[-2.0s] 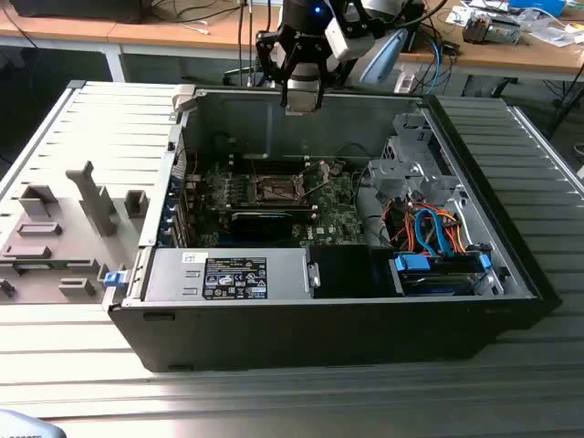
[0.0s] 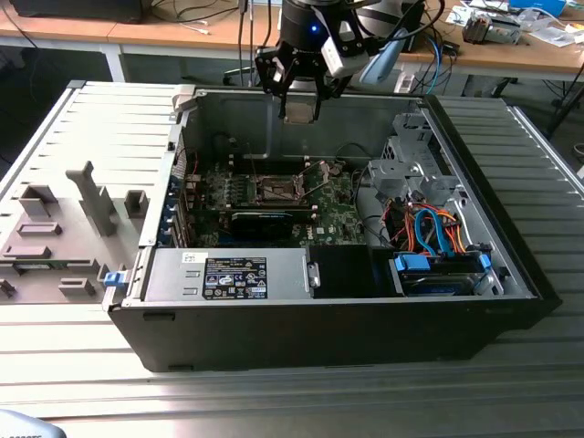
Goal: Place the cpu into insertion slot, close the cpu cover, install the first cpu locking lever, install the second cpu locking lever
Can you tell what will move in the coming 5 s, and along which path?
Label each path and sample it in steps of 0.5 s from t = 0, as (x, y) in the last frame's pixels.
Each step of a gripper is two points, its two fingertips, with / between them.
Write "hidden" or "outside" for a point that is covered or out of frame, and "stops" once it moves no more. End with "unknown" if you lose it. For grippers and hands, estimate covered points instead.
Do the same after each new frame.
square CPU chip: (299, 113) (298, 118) (297, 120) (297, 120) (297, 122) (296, 123) (296, 124) (296, 124) (296, 125) stops
gripper: (313, 119)/(284, 117) (312, 125)/(283, 124) (312, 125)/(283, 124) (311, 125)/(283, 124) (310, 128)/(282, 127) (310, 129)/(282, 129) (310, 129)/(281, 129) (310, 130)/(281, 129) (309, 130)/(281, 129) (309, 131)/(280, 130) (306, 135)/(278, 134)

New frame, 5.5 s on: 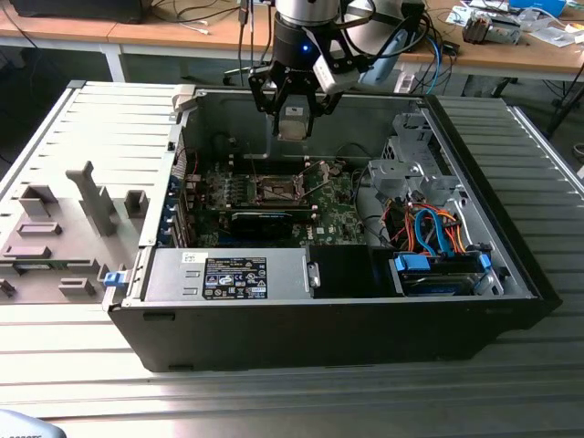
square CPU chip: (292, 130) (291, 133) (291, 135) (290, 137) (290, 138) (288, 140) stops
gripper: (306, 135)/(278, 135) (305, 140)/(277, 140) (305, 142)/(277, 141) (304, 143)/(276, 142) (303, 144)/(275, 143) (303, 144)/(275, 143) stops

